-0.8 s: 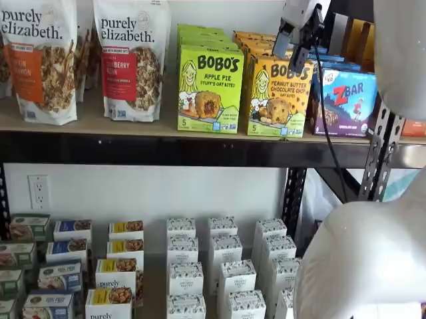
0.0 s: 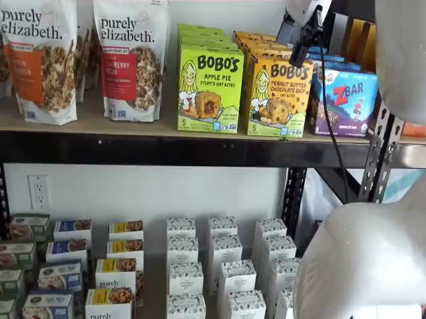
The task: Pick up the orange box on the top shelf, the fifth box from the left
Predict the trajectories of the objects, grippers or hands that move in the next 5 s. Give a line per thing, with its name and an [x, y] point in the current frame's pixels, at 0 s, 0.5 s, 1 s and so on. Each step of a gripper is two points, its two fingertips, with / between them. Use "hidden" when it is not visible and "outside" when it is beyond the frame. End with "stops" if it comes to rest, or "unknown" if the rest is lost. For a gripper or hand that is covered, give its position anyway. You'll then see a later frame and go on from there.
robot gripper: [281, 46]/[295, 66] [283, 51]/[297, 70] [284, 55]/[299, 75] [287, 60]/[301, 80] [290, 64]/[303, 84] [289, 66]/[302, 87] [287, 68]/[300, 90] [289, 73]/[299, 91] [292, 78]/[297, 90] [292, 75]/[297, 87] [292, 73]/[296, 84]

